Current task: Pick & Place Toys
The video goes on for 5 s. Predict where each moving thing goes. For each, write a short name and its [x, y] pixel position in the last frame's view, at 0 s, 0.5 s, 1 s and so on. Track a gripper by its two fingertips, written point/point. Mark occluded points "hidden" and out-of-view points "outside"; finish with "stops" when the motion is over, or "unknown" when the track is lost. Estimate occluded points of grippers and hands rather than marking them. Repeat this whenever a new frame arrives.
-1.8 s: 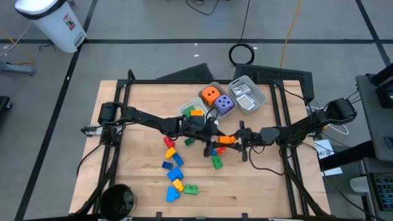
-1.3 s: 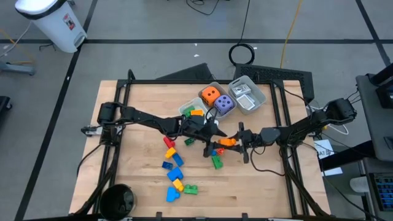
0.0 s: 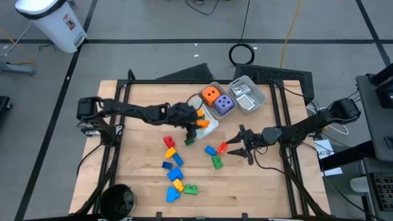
red-orange studded brick: [222, 148] [222, 148] [222, 148] [219, 148] [220, 152] [223, 160] [224, 160] [220, 157] [214, 155] [211, 157] [209, 160]
green brick: [217, 161] [217, 161] [217, 161] [217, 161] [216, 164] [215, 168] [215, 168] [215, 168] [215, 168] [215, 170] [215, 174]
robot's right gripper: [227, 151]/[225, 143] [226, 150]/[225, 142] [225, 153]/[225, 146] [224, 156]/[223, 149] [219, 154]/[220, 145] [222, 163]/[221, 156] [227, 165]/[224, 156] [223, 159]/[221, 150] [216, 156]/[215, 147] [216, 161]/[214, 153] [215, 163]/[213, 154]

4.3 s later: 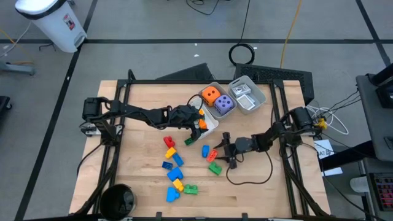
red-orange studded brick: [212, 156] [210, 159] [208, 162] [207, 161] [207, 160] [209, 152] [212, 140] [215, 132] [213, 124] [205, 115] [199, 116]
green brick: [215, 168] [215, 172] [216, 176] stops
robot's left gripper: [203, 117]/[208, 130] [203, 117]/[208, 130] [203, 117]/[208, 130] [204, 118]/[208, 131] [204, 118]/[208, 131] [209, 122]/[213, 133] [212, 126]/[215, 138] [212, 128]/[214, 136] [213, 125]/[214, 128] [202, 113]/[204, 115] [196, 113]/[201, 119]
robot's right gripper: [215, 159]/[213, 150] [218, 167]/[215, 159] [212, 170]/[209, 158] [210, 167]/[208, 157] [209, 163]/[208, 158] [214, 151]/[214, 146] [217, 136]/[218, 132] [217, 135]/[218, 131] [217, 137]/[219, 131] [221, 142]/[224, 134] [221, 143]/[223, 134]

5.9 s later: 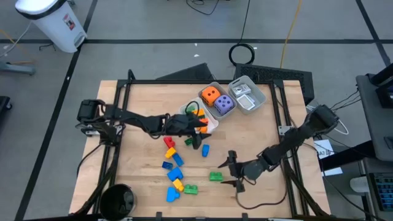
green brick: [216, 176] [216, 176] [216, 174] [218, 159] [217, 149] [213, 147] [204, 123] [193, 114] [193, 119] stops
robot's left gripper: [207, 125]/[211, 135] [209, 133]/[212, 143] [209, 135]/[212, 145] [208, 139]/[212, 147] [214, 145]/[217, 154] [216, 145]/[218, 151] [210, 125]/[212, 130] [192, 115]/[196, 118] [190, 113]/[198, 121] [192, 114]/[201, 123] [193, 114]/[202, 123]
robot's right gripper: [220, 182]/[218, 168] [218, 184]/[216, 172] [215, 177]/[214, 172] [221, 157]/[222, 152] [217, 152]/[218, 147] [213, 148]/[215, 143] [214, 143]/[217, 134] [211, 141]/[214, 132] [210, 142]/[211, 133] [210, 157]/[209, 145] [208, 156]/[207, 146]

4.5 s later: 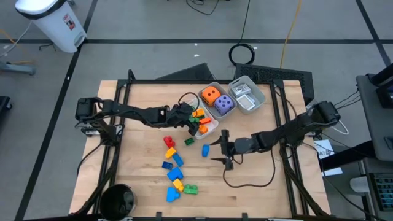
small light blue block: [205, 150] [205, 152] [204, 153] [204, 154] [204, 154] [209, 150] [214, 141] [213, 137] [208, 129] [203, 119] [197, 109]
robot's left gripper: [192, 114]/[201, 123] [193, 114]/[202, 123] [193, 114]/[202, 123] [193, 114]/[202, 123] [193, 114]/[202, 123] [194, 115]/[203, 124] [207, 124]/[213, 134] [213, 132]/[217, 143] [217, 135]/[219, 140] [215, 132]/[216, 135] [196, 107]/[200, 110]
robot's right gripper: [210, 157]/[209, 145] [208, 156]/[207, 146] [212, 164]/[209, 154] [206, 159]/[205, 147] [205, 158]/[204, 150] [210, 153]/[209, 149] [216, 141]/[216, 137] [214, 138]/[215, 134] [215, 139]/[216, 134] [215, 141]/[217, 134] [218, 144]/[220, 135]

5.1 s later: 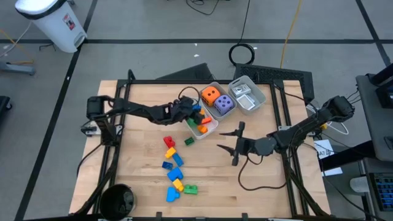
robot's left gripper: [196, 106]/[201, 110] [195, 106]/[203, 114] [171, 132]/[180, 140] [163, 137]/[173, 142] [173, 132]/[181, 139] [171, 134]/[180, 138] [170, 134]/[179, 139] [169, 132]/[176, 139] [175, 129]/[171, 138] [176, 124]/[173, 133] [174, 129]/[175, 134]

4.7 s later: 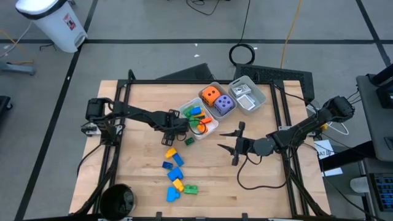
red block: hidden hidden hidden [181, 142] hidden [172, 145] [170, 145] [169, 145] [169, 145] hidden hidden
robot's left gripper: [174, 126]/[172, 135] [173, 130]/[174, 136] [185, 129]/[185, 130] [180, 129]/[183, 134] [176, 136]/[185, 143] [178, 136]/[181, 138] [177, 139]/[179, 141] [167, 136]/[174, 144] [169, 141]/[173, 146] [177, 138]/[180, 143] [188, 115]/[192, 120]

